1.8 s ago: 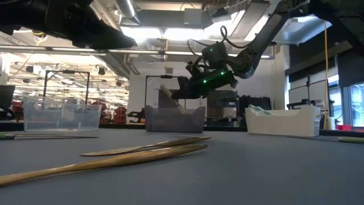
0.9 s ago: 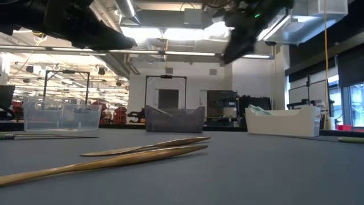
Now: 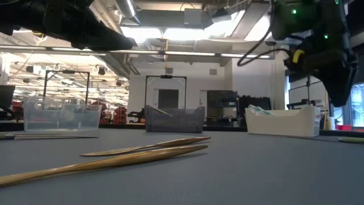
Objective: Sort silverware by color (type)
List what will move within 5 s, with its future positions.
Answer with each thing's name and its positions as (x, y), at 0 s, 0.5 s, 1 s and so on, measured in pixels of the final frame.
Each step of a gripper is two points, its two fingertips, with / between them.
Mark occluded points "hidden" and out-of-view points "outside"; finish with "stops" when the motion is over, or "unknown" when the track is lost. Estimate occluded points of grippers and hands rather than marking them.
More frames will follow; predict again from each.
green-handled knife: (333, 139) (333, 139) (333, 139) (322, 133) (280, 108) (224, 78) (201, 73) (190, 85) (181, 95) (180, 104) (175, 117)
robot's right gripper: (339, 106)/(344, 104) (350, 126)/(354, 125) (361, 144)/outside outside (288, 113)/(288, 113) (216, 69)/(217, 70) (200, 69)/(200, 69) (185, 81)/(185, 81) (185, 102)/(186, 102) (186, 112)/(187, 112) (185, 91)/(189, 92)

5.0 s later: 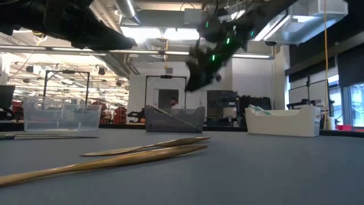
green-handled knife: (35, 137) (35, 137) (35, 137) (35, 137) (36, 137) (37, 137) (55, 123) (100, 88) (145, 54) (162, 45) (168, 60)
robot's left gripper: (132, 45)/(130, 42) (131, 44)/(127, 40) (92, 84)/(84, 82) outside outside outside outside (56, 86)/(51, 85) (133, 55)/(132, 56) (157, 49)/(157, 50) (165, 65)/(165, 67)
robot's right gripper: (185, 91)/(189, 92) (179, 77)/(179, 78) (192, 74)/(189, 78) (188, 67)/(186, 72) (187, 67)/(186, 71) (186, 75)/(184, 79) (185, 77)/(184, 81) (192, 87)/(190, 90) (218, 112)/(214, 113) (207, 96)/(204, 95) (204, 99)/(201, 94)

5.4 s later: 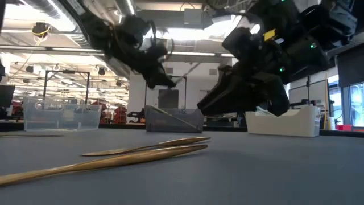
green-handled knife: (175, 84) (173, 104) (172, 116) stops
gold knife: (148, 146) (148, 146) (148, 146) (148, 146) (148, 146) (148, 146) (150, 144) (151, 142) (156, 139) (162, 137) (162, 137)
robot's left gripper: (174, 84)/(175, 86) (167, 108)/(167, 110) (163, 107)/(166, 109) (164, 87)/(166, 88) (169, 99)/(168, 97) (164, 112)/(161, 112) (163, 111)/(161, 112) (163, 111)/(161, 111) (165, 109)/(165, 109) (170, 130)/(172, 131) (173, 141)/(174, 142)
robot's right gripper: (202, 112)/(199, 107) (211, 129)/(205, 125) (209, 127)/(203, 123) (208, 125)/(202, 122) (208, 118)/(201, 117) (205, 113)/(197, 112) (191, 145)/(183, 142) (193, 153)/(193, 153) (190, 139)/(190, 139) stops

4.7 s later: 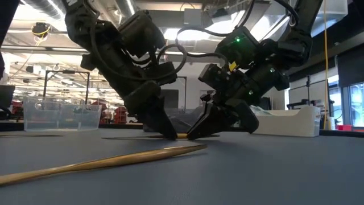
gold knife: (162, 137) (162, 137) (147, 115) (128, 87) (106, 66) (77, 82) (69, 95) (66, 108) (63, 118) stops
robot's left gripper: (172, 140)/(173, 141) (172, 142)/(172, 143) (167, 136)/(167, 137) (147, 83)/(148, 83) (117, 64)/(118, 64) (89, 80)/(90, 81) (82, 95)/(83, 96) (75, 103)/(77, 104) (94, 91)/(99, 92) (105, 72)/(104, 65) (7, 103)/(7, 99)
robot's right gripper: (190, 138)/(190, 138) (189, 137)/(188, 136) (200, 123)/(197, 121) (211, 114)/(208, 112) (210, 117)/(207, 115) (208, 124)/(204, 121) stops

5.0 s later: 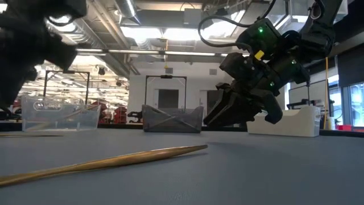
gold knife: (17, 136) (16, 135) (15, 135) (15, 135) (32, 116) (75, 78) (75, 69) (71, 85) (61, 117) stops
robot's left gripper: (7, 103)/(7, 99) outside outside outside (32, 118)/(31, 118) (94, 68)/(94, 68) (90, 54)/(90, 54) (75, 83)/(76, 83) (61, 89)/(65, 90) (100, 70)/(102, 67) (122, 52)/(117, 45)

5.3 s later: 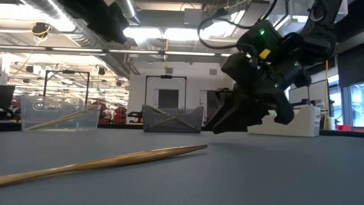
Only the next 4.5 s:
gold knife: hidden hidden hidden hidden hidden (57, 55) (59, 62) (62, 75) (66, 88) (62, 108)
robot's left gripper: (124, 40)/(117, 33) (56, 85)/(37, 78) outside outside outside (42, 79)/(37, 78) (107, 29)/(107, 29) (101, 35)/(102, 36) (84, 74)/(86, 75) (75, 88)/(78, 90)
robot's right gripper: (214, 131)/(208, 129) (216, 124)/(209, 121) (217, 117)/(210, 115) (218, 117)/(210, 116) (218, 117)/(210, 116) (218, 117)/(210, 116) (217, 118)/(209, 116) (217, 118)/(209, 116) (216, 120)/(209, 118) (217, 122)/(210, 120)

